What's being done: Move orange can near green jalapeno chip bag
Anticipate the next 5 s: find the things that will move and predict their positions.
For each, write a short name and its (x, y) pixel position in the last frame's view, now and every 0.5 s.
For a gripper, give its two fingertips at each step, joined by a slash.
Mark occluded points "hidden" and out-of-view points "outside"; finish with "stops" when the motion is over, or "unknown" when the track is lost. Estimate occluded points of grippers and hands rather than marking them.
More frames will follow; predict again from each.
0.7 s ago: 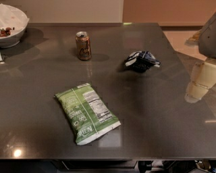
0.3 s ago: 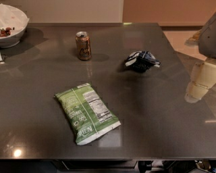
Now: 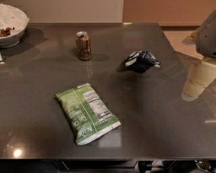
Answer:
orange soda can: (83, 46) (83, 46) (83, 46) (83, 46) (83, 46) (83, 46) (83, 46) (83, 46) (83, 46) (84, 46) (89, 48)
robot gripper: (187, 99)/(184, 42) (165, 89)/(164, 41) (145, 79)/(146, 40) (126, 70)/(127, 40) (107, 62)/(109, 39) (98, 57)/(100, 38) (90, 55)/(92, 37) (84, 53)/(86, 36) (81, 50)/(84, 39) (82, 48)/(83, 41) (86, 50)/(88, 43)

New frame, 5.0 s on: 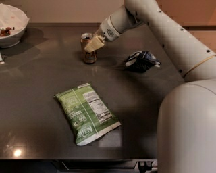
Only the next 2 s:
orange soda can: (89, 48) (94, 55) (99, 63) (103, 69) (106, 72)
robot gripper: (86, 50)/(88, 43) (92, 58)/(93, 49) (98, 65)/(98, 56) (103, 72)/(102, 62) (107, 76)/(105, 64)

